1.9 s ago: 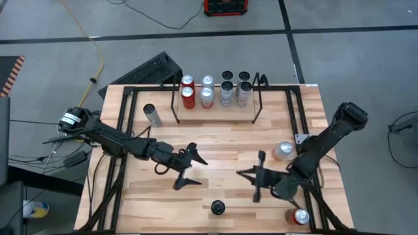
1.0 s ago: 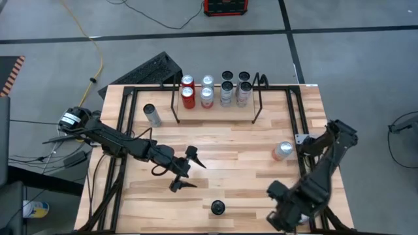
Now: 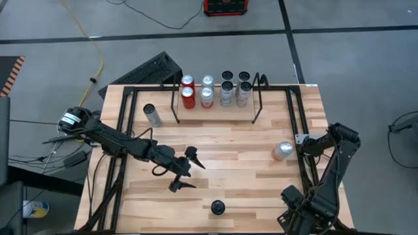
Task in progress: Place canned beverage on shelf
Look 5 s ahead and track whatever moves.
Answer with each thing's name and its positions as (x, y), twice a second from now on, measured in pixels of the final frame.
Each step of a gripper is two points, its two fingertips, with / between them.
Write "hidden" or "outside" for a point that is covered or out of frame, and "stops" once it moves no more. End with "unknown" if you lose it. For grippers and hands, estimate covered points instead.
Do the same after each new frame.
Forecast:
red soda can: hidden hidden hidden hidden (296, 214) (270, 185) (253, 161) (250, 155) (248, 150) (236, 136) hidden
robot's right gripper: (294, 220)/(307, 211) (295, 225)/(309, 212) (295, 225)/(309, 212) (293, 224)/(305, 211) (295, 225)/(304, 213) (270, 195)/(278, 182) (250, 160)/(259, 150) (248, 160)/(258, 149) (245, 154)/(255, 142) (239, 144)/(250, 132) (232, 140)/(244, 131)

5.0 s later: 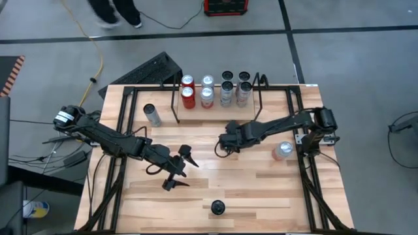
red soda can: hidden (235, 131) (230, 138) (217, 155) (212, 153) (206, 150) (201, 140) (196, 125) (191, 112) stops
robot's left gripper: (199, 167)/(191, 184) (199, 166)/(191, 184) (202, 153)/(199, 171) (204, 137)/(206, 154) (205, 138)/(205, 154) (205, 141)/(204, 157) (205, 143)/(204, 156) (202, 130)/(202, 143) (189, 104)/(192, 116) (189, 107)/(191, 118) (187, 104)/(190, 114)
robot's right gripper: (232, 140)/(244, 131) (233, 143)/(244, 135) (229, 146)/(238, 137) (217, 162)/(224, 150) (214, 160)/(221, 147) (207, 155)/(212, 142) (206, 156)/(211, 143) (214, 153)/(220, 137) (232, 147)/(240, 132) (231, 151)/(239, 136) (231, 151)/(239, 136)

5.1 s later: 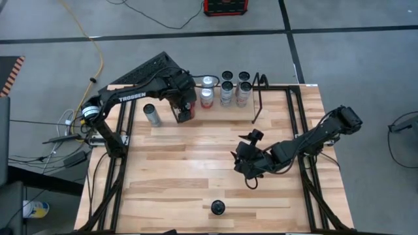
robot's left gripper: (187, 103)/(189, 113) (185, 100)/(190, 114) (185, 101)/(189, 114) (181, 94)/(185, 108) (182, 115)/(182, 119) (184, 116)/(184, 116) (184, 111)/(184, 111) (182, 114)/(182, 114) (164, 114)/(164, 114) (165, 129)/(165, 129) (169, 151)/(169, 151)
robot's right gripper: (231, 151)/(239, 136) (231, 151)/(239, 136) (231, 151)/(239, 136) (231, 153)/(238, 137) (231, 157)/(239, 141) (232, 158)/(239, 143) (231, 158)/(239, 142) (232, 159)/(239, 143) (230, 160)/(238, 145) (221, 173)/(228, 157) (221, 215)/(219, 192)

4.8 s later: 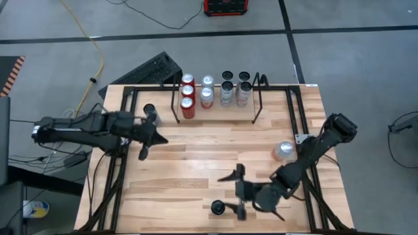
robot's left gripper: (169, 141)/(169, 141) (168, 165)/(168, 165) (169, 162)/(169, 162) (169, 162)/(169, 162) (169, 162)/(169, 162) (166, 163)/(166, 163) (168, 161)/(168, 161) stops
robot's right gripper: (217, 202)/(218, 180) (222, 221)/(220, 198) (251, 164)/(261, 149) (270, 143)/(281, 130) (276, 149)/(281, 134) (276, 157)/(274, 141) (281, 159)/(285, 143) (287, 151)/(299, 141) (280, 152)/(294, 146) (283, 145)/(297, 141) (283, 152)/(299, 150)

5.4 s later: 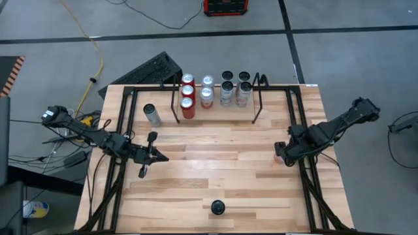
silver and orange can: (284, 155) hidden hidden hidden (240, 139) (217, 123) (217, 115) (217, 110) stops
robot's right gripper: (283, 150)/(299, 148) (279, 151)/(294, 149) (278, 154)/(293, 153) (271, 156)/(284, 153) (237, 141)/(246, 132) (217, 126)/(219, 113) (217, 119)/(218, 106) (218, 114)/(220, 102) (218, 115)/(219, 101) (218, 115)/(220, 101) (224, 115)/(229, 101)

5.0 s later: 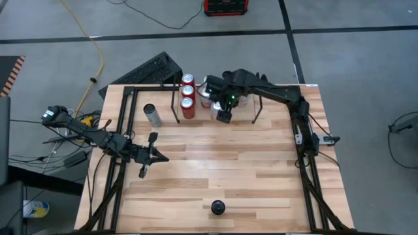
silver and orange can: (217, 110) (217, 110) (216, 110) (214, 110) (213, 110) (210, 110) (209, 110) (208, 110) (207, 110) stops
robot's right gripper: (224, 116)/(229, 102) (223, 122)/(231, 111) (229, 112)/(229, 112) (226, 109)/(226, 109) (222, 110)/(222, 110) (218, 109)/(218, 109) (217, 106)/(217, 106) (215, 105)/(215, 105) (215, 113)/(215, 113) (214, 110)/(214, 110) (212, 114)/(212, 114)

